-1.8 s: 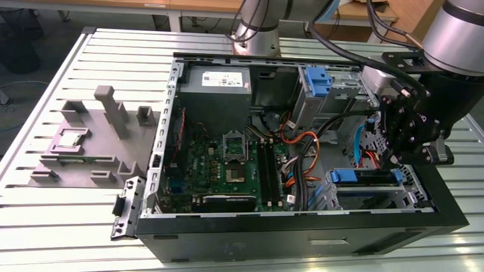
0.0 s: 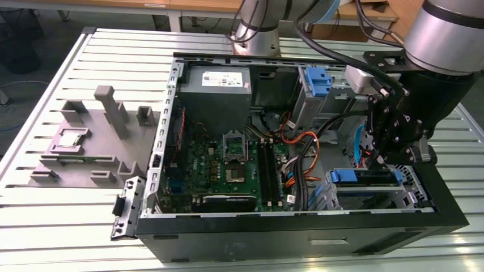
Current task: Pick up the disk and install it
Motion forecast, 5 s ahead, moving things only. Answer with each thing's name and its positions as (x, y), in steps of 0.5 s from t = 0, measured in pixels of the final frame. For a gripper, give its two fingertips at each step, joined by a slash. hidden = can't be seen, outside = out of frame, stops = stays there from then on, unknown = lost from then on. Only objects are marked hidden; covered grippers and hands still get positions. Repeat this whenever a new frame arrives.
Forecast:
gripper: (376, 165)/(376, 165) (376, 164)/(377, 164) (378, 161)/(378, 161) (378, 158)/(378, 158) (379, 152)/(379, 152) (380, 148)/(380, 148) (377, 142)/(378, 142) (376, 134)/(376, 134) (375, 128)/(375, 128) (372, 122)/(372, 122) (371, 118)/(371, 118)

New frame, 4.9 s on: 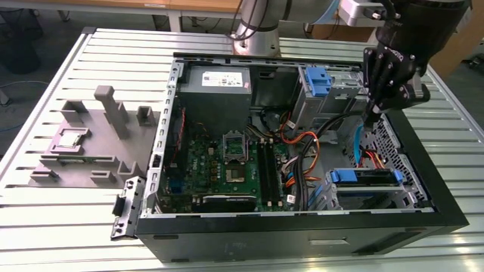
gripper: (371, 118)/(371, 119) (371, 117)/(371, 117) (371, 119)/(371, 119) (369, 119)/(372, 123) (369, 119)/(373, 125) (370, 117)/(374, 123) (369, 117)/(374, 123) (368, 119)/(372, 124) (367, 121)/(371, 127) (367, 125)/(371, 130) (367, 127)/(370, 132)

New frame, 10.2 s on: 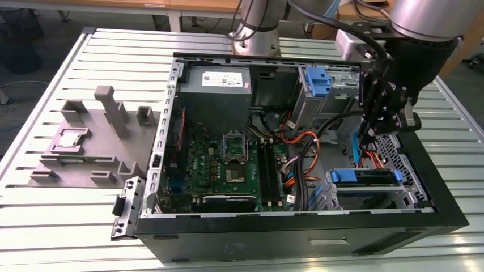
gripper: (366, 137)/(367, 140) (368, 144)/(370, 147) (369, 146)/(371, 149) (369, 147)/(371, 150) (369, 147)/(371, 150) (370, 149)/(372, 152) (371, 152)/(373, 156) (370, 153)/(372, 156) (371, 157)/(373, 161) (371, 160)/(373, 163) (372, 162)/(373, 165)

